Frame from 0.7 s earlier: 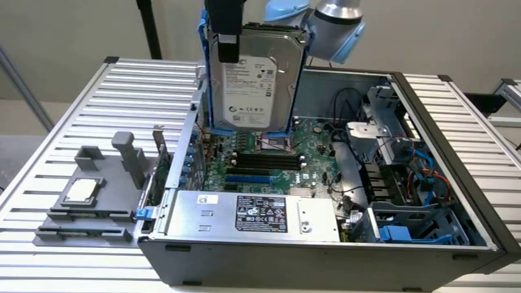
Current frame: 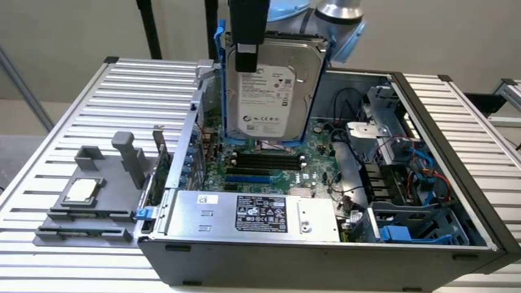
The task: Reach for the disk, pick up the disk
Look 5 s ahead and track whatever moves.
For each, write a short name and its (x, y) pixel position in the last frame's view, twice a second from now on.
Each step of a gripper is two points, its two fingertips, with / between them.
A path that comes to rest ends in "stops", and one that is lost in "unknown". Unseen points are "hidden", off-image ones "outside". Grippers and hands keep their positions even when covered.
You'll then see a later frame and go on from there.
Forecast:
hard disk in blue caddy: (271, 87) (291, 92) (313, 97) (335, 101) (357, 105) (378, 111) (399, 117) (420, 122) (440, 128) (459, 134) (475, 141)
gripper: (247, 56)/(247, 68) (267, 59)/(268, 72) (288, 63)/(290, 76) (310, 67)/(313, 81) (332, 72)/(336, 86) (355, 77)/(361, 91) (379, 82)/(386, 97) (403, 88)/(412, 104) (428, 94)/(438, 110) (452, 101)/(464, 117) (471, 107)/(484, 125)

